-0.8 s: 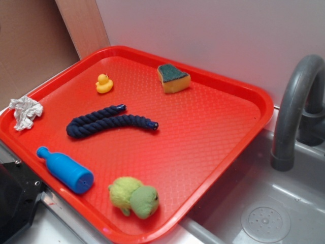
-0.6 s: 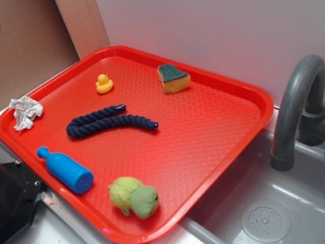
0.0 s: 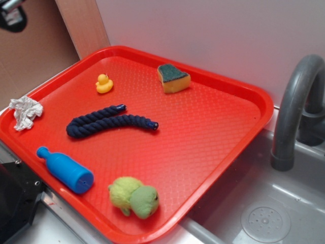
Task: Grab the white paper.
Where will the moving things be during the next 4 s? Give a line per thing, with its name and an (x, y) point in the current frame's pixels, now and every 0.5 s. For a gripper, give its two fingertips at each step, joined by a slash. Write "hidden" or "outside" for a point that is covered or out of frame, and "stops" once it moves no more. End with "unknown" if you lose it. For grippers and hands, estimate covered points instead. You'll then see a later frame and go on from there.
crumpled white paper: (25, 112) (25, 112) (25, 112) (25, 113) (30, 112) (34, 113) (42, 110) (65, 92) (69, 54)
black robot gripper: (16, 29)/(0, 23) (37, 27)/(6, 21) (41, 64)/(10, 54) (38, 97)/(9, 83) (44, 121)/(16, 104) (42, 124)/(24, 111) (44, 118)/(32, 109) (63, 97)/(53, 88) (64, 56)/(54, 49)

